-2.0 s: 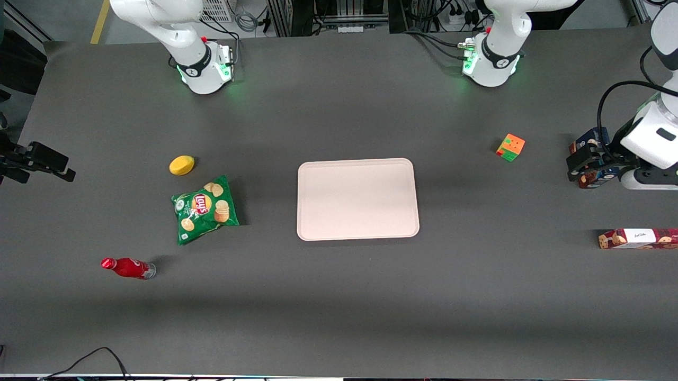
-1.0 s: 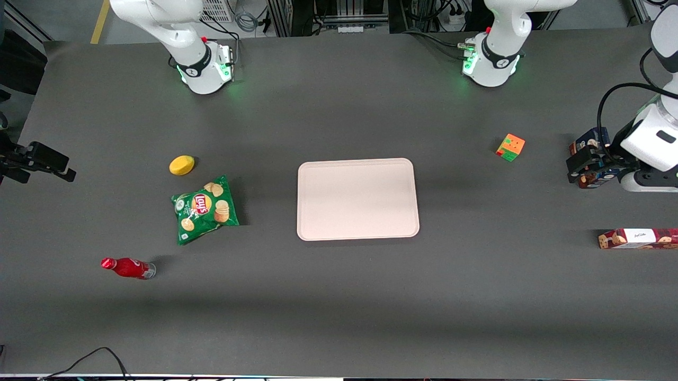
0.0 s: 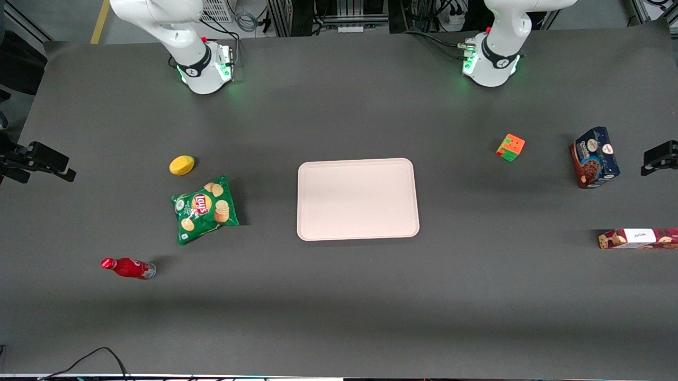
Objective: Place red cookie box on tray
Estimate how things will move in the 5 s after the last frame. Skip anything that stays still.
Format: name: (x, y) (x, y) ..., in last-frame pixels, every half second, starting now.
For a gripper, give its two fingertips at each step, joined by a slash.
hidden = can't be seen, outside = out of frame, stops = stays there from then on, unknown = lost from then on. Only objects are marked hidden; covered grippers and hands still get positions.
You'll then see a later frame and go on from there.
red cookie box: (640, 239) (640, 239) (640, 239) (640, 239) (640, 239) (640, 239) (640, 239) (640, 239) (640, 239) (644, 243) (653, 254)
gripper: (643, 172)/outside (665, 169)/outside outside outside (668, 204)/outside (665, 207)/(676, 237) (660, 213)/(674, 242) (656, 217)/(670, 245) (641, 219)/(654, 246) (650, 238)/(654, 247) (669, 252)/(673, 261)

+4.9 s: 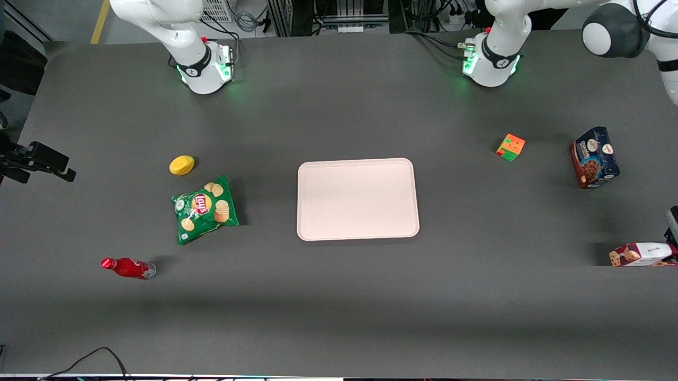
red cookie box: (653, 254) hidden hidden hidden (617, 237) (540, 219) (459, 199) (407, 187) (404, 188) (404, 193) (403, 196)
gripper: (661, 251)/(665, 259) outside outside outside (612, 231)/(623, 239) (510, 218)/(521, 221) (422, 192)/(432, 191) (401, 186)/(410, 186) (400, 185)/(408, 184) (398, 193)/(406, 192) (397, 197)/(405, 197)

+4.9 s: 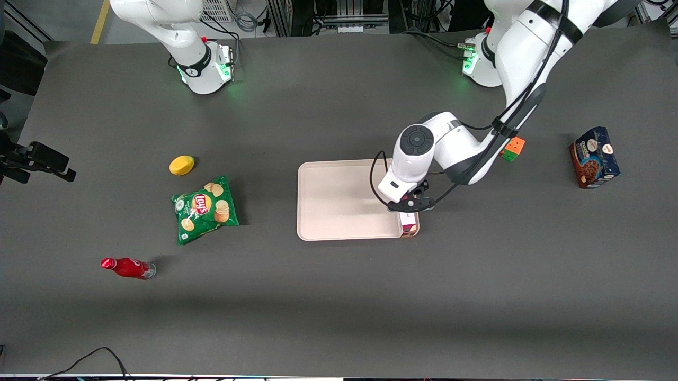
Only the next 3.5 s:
gripper: (397, 197)/(406, 196) (395, 197)/(403, 196) (393, 195)/(402, 195) (386, 195)/(410, 193) (386, 199)/(415, 196) (405, 183)/(442, 183) (499, 151)/(546, 154) (552, 155)/(599, 155)

